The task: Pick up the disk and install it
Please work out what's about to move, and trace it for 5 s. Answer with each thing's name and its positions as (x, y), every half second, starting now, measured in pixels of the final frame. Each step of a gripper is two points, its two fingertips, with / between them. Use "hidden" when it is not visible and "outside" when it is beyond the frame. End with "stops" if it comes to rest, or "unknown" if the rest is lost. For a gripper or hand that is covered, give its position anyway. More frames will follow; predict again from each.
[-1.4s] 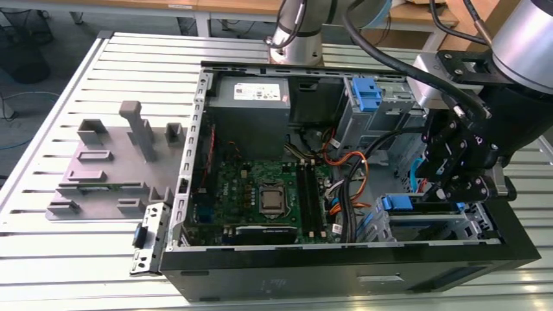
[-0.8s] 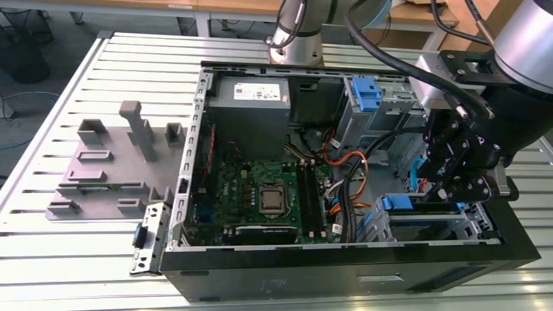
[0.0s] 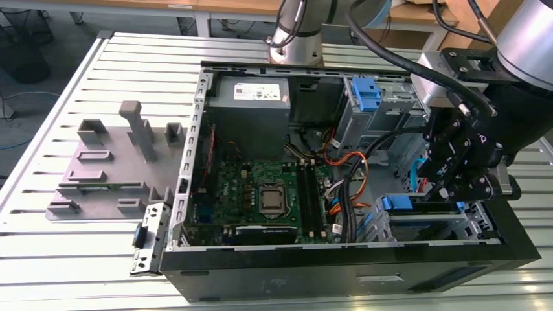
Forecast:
black robot gripper: (418, 175)/(424, 200) (418, 175)/(424, 200) (418, 175)/(424, 200) (420, 173)/(426, 198) (422, 171)/(430, 196) (424, 168)/(433, 194) stops

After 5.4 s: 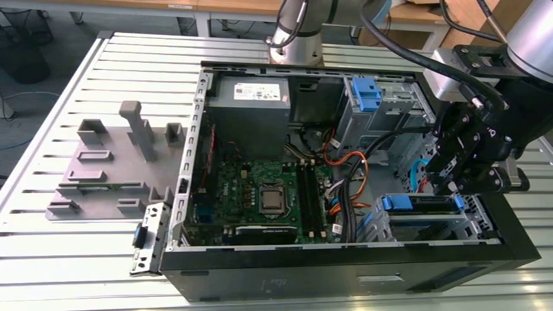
black robot gripper: (426, 169)/(435, 194) (428, 170)/(437, 194) (429, 171)/(437, 195) (428, 173)/(435, 195) (428, 174)/(435, 195) (428, 179)/(433, 191) (429, 182)/(431, 189) (429, 182)/(431, 189) (428, 184)/(430, 191) stops

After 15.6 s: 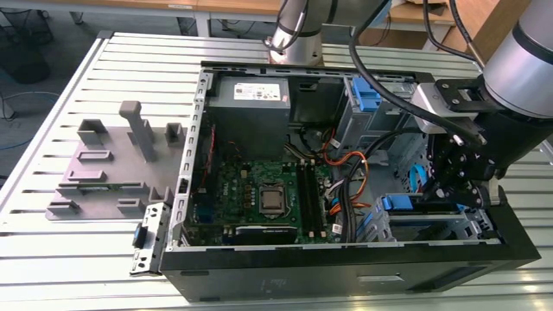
black robot gripper: (420, 194)/(423, 200) (419, 194)/(422, 200) (419, 194)/(422, 200) (420, 194)/(422, 201) (420, 194)/(423, 201) (423, 191)/(426, 199) (425, 187)/(429, 197) (428, 183)/(433, 196) (428, 181)/(433, 195) (424, 182)/(429, 195) (420, 182)/(425, 196)

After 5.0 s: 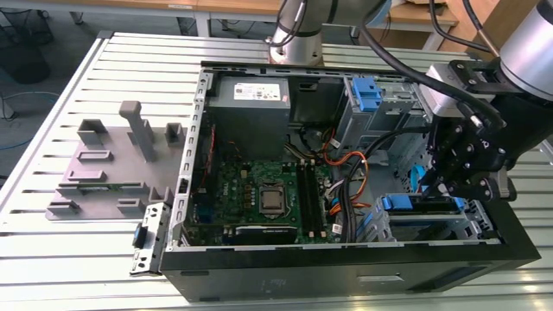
black robot gripper: (420, 182)/(425, 196) (423, 181)/(428, 195) (425, 180)/(431, 194) (428, 179)/(433, 193) (429, 179)/(434, 193) (430, 179)/(435, 193) (431, 179)/(436, 193) stops

